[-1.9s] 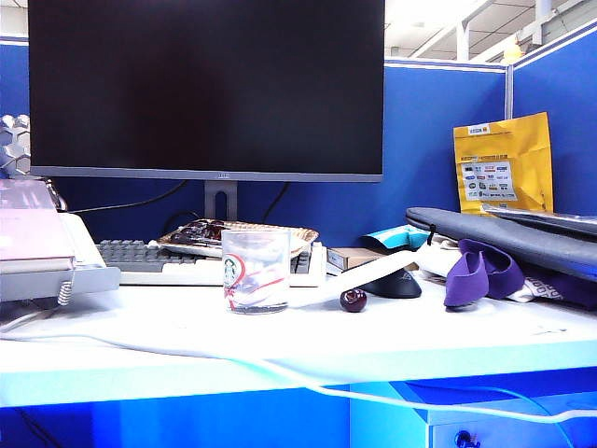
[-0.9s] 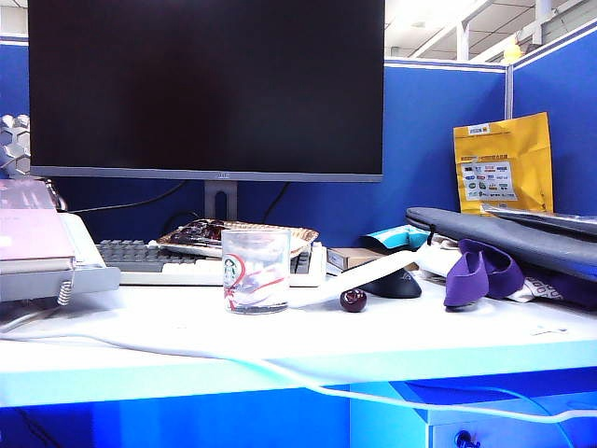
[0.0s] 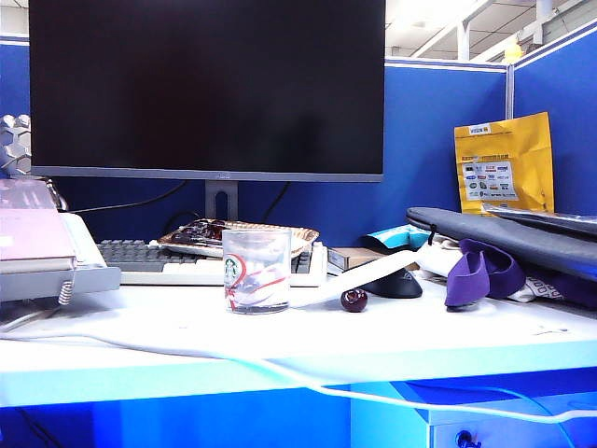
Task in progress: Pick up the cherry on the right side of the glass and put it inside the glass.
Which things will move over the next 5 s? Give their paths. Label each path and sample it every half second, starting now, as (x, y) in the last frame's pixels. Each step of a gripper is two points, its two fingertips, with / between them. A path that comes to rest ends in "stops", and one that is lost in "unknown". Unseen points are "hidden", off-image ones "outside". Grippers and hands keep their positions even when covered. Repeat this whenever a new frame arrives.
white paper strip: (353, 278) (353, 278) (353, 278) (353, 278) (351, 279) (349, 279) (340, 282) (329, 283) (329, 281) stops
robot's right gripper: outside (427, 76)/(427, 77) (402, 173)/(404, 174) (394, 237)/(396, 237) (378, 267)/(380, 268) (384, 270)/(386, 270) (380, 294)/(382, 295) (355, 255)/(356, 256) (349, 271)/(351, 271) (333, 265)/(374, 280) (333, 279)/(375, 294)

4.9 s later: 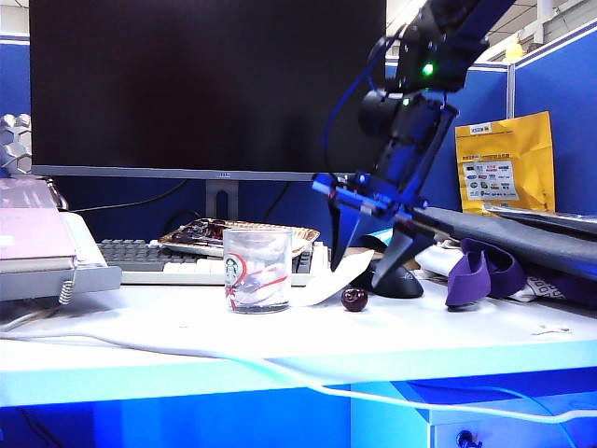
dark red cherry: (354, 300) (354, 300) (354, 300) (354, 299) (353, 296) (340, 250) (294, 185) (255, 199) hidden (263, 290) (263, 290)
robot's right gripper: (333, 269)/(374, 284) (336, 292)/(379, 305) (336, 290)/(374, 303) (344, 293)/(365, 300) (345, 290)/(359, 294) (336, 247)/(348, 252) (284, 162)/(295, 169) (247, 189)/(259, 195) (240, 196)/(281, 214) (281, 194)/(281, 194) outside

